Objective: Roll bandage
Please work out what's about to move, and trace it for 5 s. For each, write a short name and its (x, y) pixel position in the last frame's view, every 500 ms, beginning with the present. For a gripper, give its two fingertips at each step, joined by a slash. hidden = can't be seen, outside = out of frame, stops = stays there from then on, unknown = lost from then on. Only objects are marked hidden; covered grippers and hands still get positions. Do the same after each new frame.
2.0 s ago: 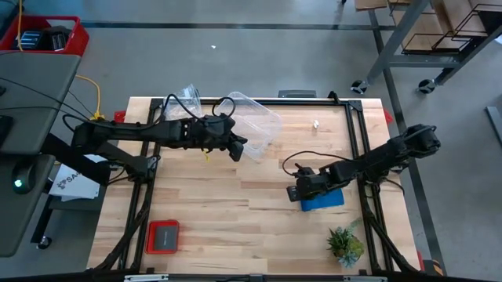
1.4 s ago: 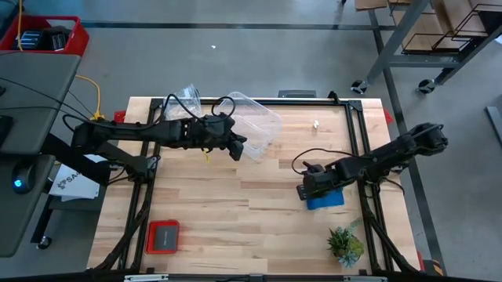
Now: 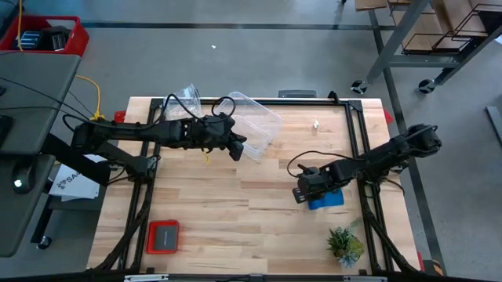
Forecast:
robot's right gripper: (307, 199)/(307, 199) (323, 194)/(323, 194) (330, 196)/(330, 196) (336, 194)/(336, 194) (341, 193)/(341, 193) (335, 193)/(335, 193) (329, 194)/(329, 194) (334, 195)/(334, 195) (328, 191)/(328, 191) (312, 189)/(312, 189) (315, 196)/(315, 196)

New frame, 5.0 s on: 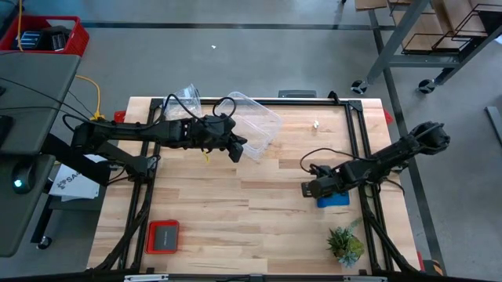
blue bandage: (332, 193) (333, 193) (335, 193) (336, 193) (337, 193) (337, 192) (338, 192) (341, 189) (342, 188) (342, 189) hidden
robot's left gripper: (246, 140)/(246, 140) (246, 140)/(246, 140) (246, 140)/(246, 140) (246, 139)/(246, 139) (246, 140)/(246, 140) (246, 138)/(246, 138) (246, 139)/(246, 139) (249, 139)/(249, 139) (254, 145)/(254, 145) (255, 148)/(255, 148) (255, 150)/(255, 150)
robot's right gripper: (315, 196)/(315, 196) (323, 197)/(323, 197) (338, 194)/(338, 194) (320, 195)/(320, 195) (327, 195)/(327, 195) (342, 188)/(342, 188) (321, 196)/(321, 196) (342, 188)/(342, 188) (338, 186)/(338, 186) (329, 193)/(329, 193) (317, 195)/(323, 193)

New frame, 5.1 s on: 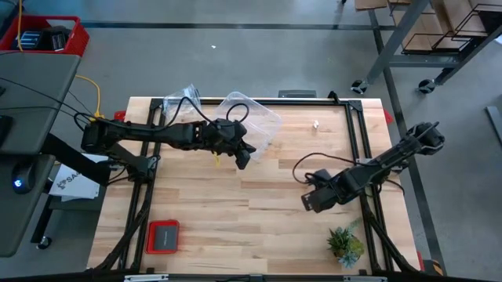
robot's right gripper: (314, 200)/(319, 197) (332, 203)/(338, 199) (337, 195)/(342, 193) (336, 196)/(341, 192) (337, 199)/(347, 191) (334, 193)/(344, 186) (335, 194)/(346, 188) (343, 189)/(354, 184) (343, 190)/(353, 185) (346, 184)/(356, 179) (344, 189)/(355, 184)

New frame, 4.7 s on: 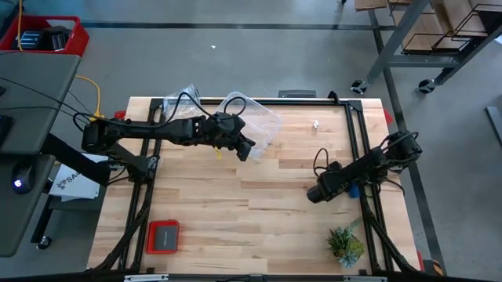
blue bandage: (350, 185) (348, 186) (346, 186) hidden (304, 190) (300, 185) (298, 183) (298, 182) (297, 180) (297, 180) (290, 163)
clear plastic bag: (183, 104) (183, 104) (183, 104) (183, 104) (183, 104) (183, 104) (183, 104) (183, 104) (183, 104) (184, 104) (198, 91)
robot's left gripper: (254, 143)/(254, 143) (254, 144)/(254, 144) (254, 145)/(254, 145) (249, 133)/(249, 133) (226, 151)/(226, 151) (216, 127)/(217, 127) (200, 94)/(208, 95) (189, 93)/(198, 94) (187, 98)/(197, 98) (192, 101)/(192, 101) (199, 87)/(199, 87)
robot's right gripper: (346, 184)/(356, 179) (343, 189)/(355, 185) (348, 188)/(350, 187) (337, 185)/(337, 185) (312, 193)/(313, 192) (304, 189)/(304, 188) (303, 187)/(303, 187) (302, 185)/(302, 185) (301, 183)/(302, 183) (302, 184)/(302, 184) (294, 169)/(295, 169)

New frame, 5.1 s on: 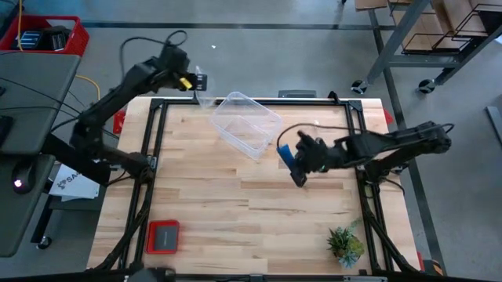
blue bandage: (289, 159) (266, 124) (267, 143) (267, 143) (269, 143) (271, 156) (274, 169) (276, 183) (271, 197) (270, 162) (252, 183)
clear plastic bag: (202, 88) (253, 100) (276, 102) (278, 107) (274, 118) (271, 137) (269, 157) (266, 177) (270, 186) (271, 152) (257, 173)
robot's left gripper: (198, 85)/(199, 85) (242, 97)/(242, 97) (270, 99)/(270, 99) (271, 108)/(271, 108) (269, 118)/(269, 118) (267, 133)/(267, 133) (266, 162)/(266, 162) (265, 184)/(265, 184) (268, 187)/(268, 187) (273, 143)/(273, 143) (252, 170)/(252, 170)
robot's right gripper: (291, 163)/(291, 163) (266, 128)/(266, 128) (268, 147)/(268, 146) (268, 146)/(268, 145) (270, 146)/(270, 146) (276, 146)/(276, 146) (276, 167)/(276, 167) (275, 183)/(278, 185) (269, 178)/(274, 184) (308, 131)/(304, 132) (296, 151)/(295, 140)

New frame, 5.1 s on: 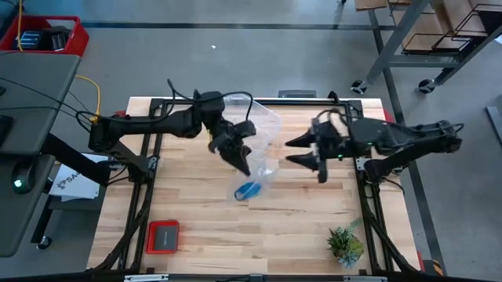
blue bandage: (248, 191) (255, 205) (264, 202) (263, 201) (267, 198) (262, 179) (266, 175) (262, 167) (257, 163) (256, 162) (261, 161)
clear plastic bag: (253, 181) (257, 195) (263, 194) (264, 194) (271, 192) (269, 176) (272, 171) (269, 163) (265, 160) (264, 160) (268, 160)
robot's left gripper: (249, 175)/(249, 175) (254, 188)/(254, 188) (261, 192)/(261, 192) (262, 186)/(262, 186) (263, 183)/(263, 183) (254, 159)/(252, 160) (226, 150)/(227, 154) (235, 149)/(234, 156) (240, 144)/(239, 155) (250, 141)/(249, 153) (239, 147)/(238, 159)
robot's right gripper: (288, 156)/(287, 144) (274, 175)/(268, 163) (276, 180)/(270, 167) (276, 185)/(270, 172) (273, 178)/(273, 177) (281, 169)/(281, 169) (280, 156)/(280, 156) (279, 150)/(279, 150) stops

